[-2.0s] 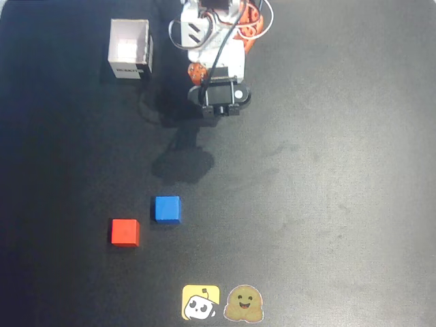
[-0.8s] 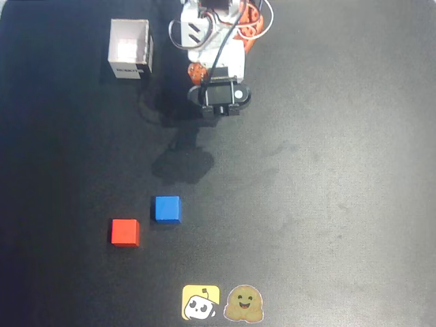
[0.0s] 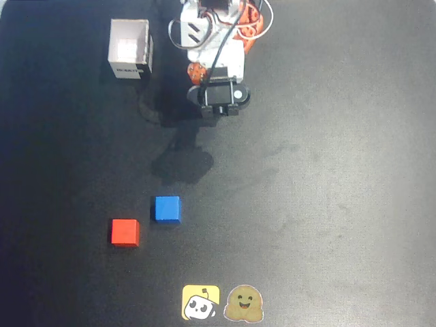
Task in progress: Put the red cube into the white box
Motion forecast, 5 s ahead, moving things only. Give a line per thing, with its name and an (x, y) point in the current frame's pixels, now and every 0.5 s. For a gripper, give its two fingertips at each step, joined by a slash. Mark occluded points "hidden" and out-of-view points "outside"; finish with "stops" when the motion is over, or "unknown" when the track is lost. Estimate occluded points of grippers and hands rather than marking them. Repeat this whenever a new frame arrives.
gripper: (217, 114)/(217, 114) (218, 114)/(218, 114) (218, 114)/(217, 114) (217, 116)/(217, 116) (199, 129)/(199, 129) (156, 171)/(156, 171) (124, 205)/(123, 205) (124, 228)/(124, 228) (126, 230)/(111, 229) (131, 236)/(106, 235) (135, 239)/(106, 238)

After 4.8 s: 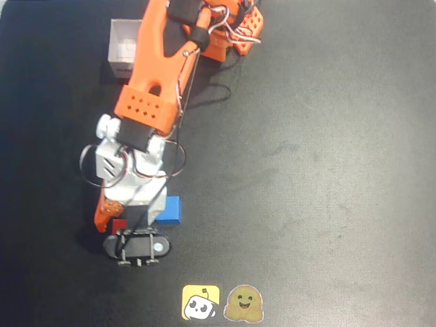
red cube: (125, 232) (125, 232) (128, 233) (130, 233) (130, 231) (119, 222) (104, 211) hidden hidden hidden hidden
gripper: (135, 238)/(109, 237) (136, 242)/(106, 241) (139, 245)/(109, 244) (142, 245)/(123, 245) (140, 240)/(126, 239) (125, 225)/(110, 225) (102, 197)/(86, 196) (103, 147)/(88, 144) (108, 97)/(93, 92) (111, 68)/(97, 61) (128, 54)/(115, 45)

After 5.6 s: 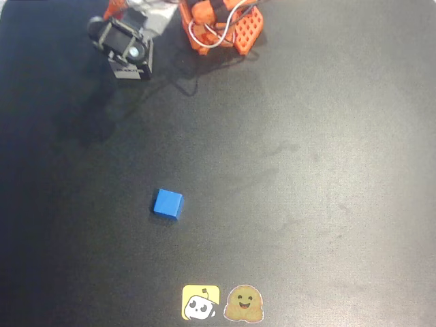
gripper: (126, 46)/(114, 37) (125, 44)/(113, 34) (128, 45)/(117, 35) (126, 41)/(113, 29) (123, 46)/(108, 31) (114, 40)/(93, 21) (114, 40)/(93, 20) (116, 44)/(91, 23) (111, 70)/(111, 70) (177, 118)/(177, 118) (225, 122)/(225, 122)

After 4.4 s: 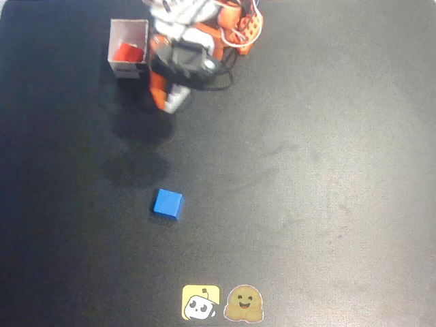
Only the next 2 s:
gripper: (161, 112)/(161, 112) (225, 126)/(225, 126) (224, 112)/(224, 112) stops

